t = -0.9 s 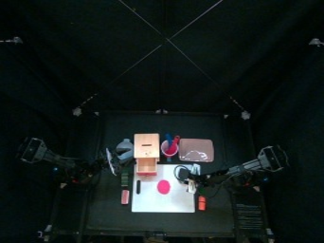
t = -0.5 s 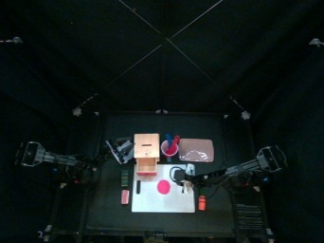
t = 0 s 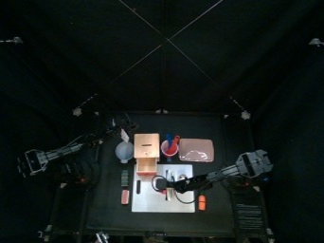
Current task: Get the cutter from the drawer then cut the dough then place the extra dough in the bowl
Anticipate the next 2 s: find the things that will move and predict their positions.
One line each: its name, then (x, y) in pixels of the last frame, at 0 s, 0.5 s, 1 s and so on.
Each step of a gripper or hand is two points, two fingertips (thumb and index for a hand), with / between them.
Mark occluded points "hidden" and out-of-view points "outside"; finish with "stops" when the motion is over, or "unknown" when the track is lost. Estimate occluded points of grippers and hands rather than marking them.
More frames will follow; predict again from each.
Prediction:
hand on the left: outside (108, 241)/(112, 225) (115, 239)/(120, 224) (118, 241)/(125, 228) (122, 241)/(129, 233)
robot's left gripper: (134, 122)/(138, 128) (143, 122)/(145, 126) (149, 120)/(150, 124) (154, 125)/(154, 129) (155, 130)/(155, 134)
robot's right gripper: (158, 188)/(158, 185) (149, 191)/(149, 190) (146, 188)/(146, 187) (146, 181)/(146, 180) (146, 175)/(146, 174)

